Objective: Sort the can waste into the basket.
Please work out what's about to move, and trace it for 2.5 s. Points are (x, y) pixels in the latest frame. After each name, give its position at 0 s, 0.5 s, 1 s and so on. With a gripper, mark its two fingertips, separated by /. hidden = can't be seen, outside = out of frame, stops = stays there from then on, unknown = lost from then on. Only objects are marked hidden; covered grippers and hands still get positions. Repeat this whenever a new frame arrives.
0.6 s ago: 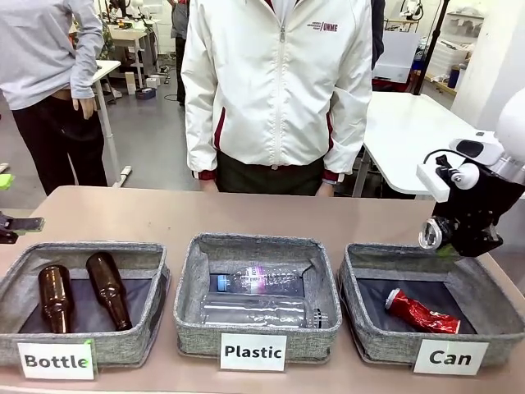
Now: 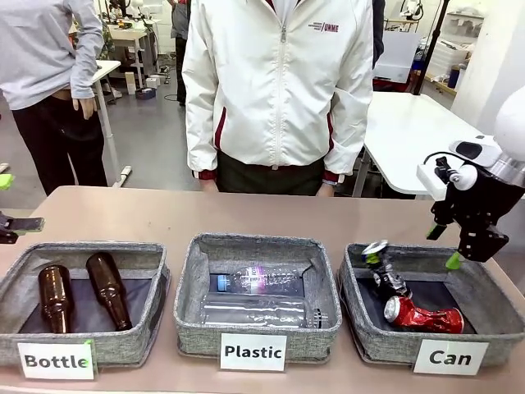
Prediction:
crushed black can: (386, 273) (383, 284) stops
robot's right gripper: (432, 240)/(449, 265) (434, 237)/(443, 260) (471, 225)/(462, 210) (467, 208)/(460, 162) (459, 209)/(450, 163) (461, 210)/(452, 165)

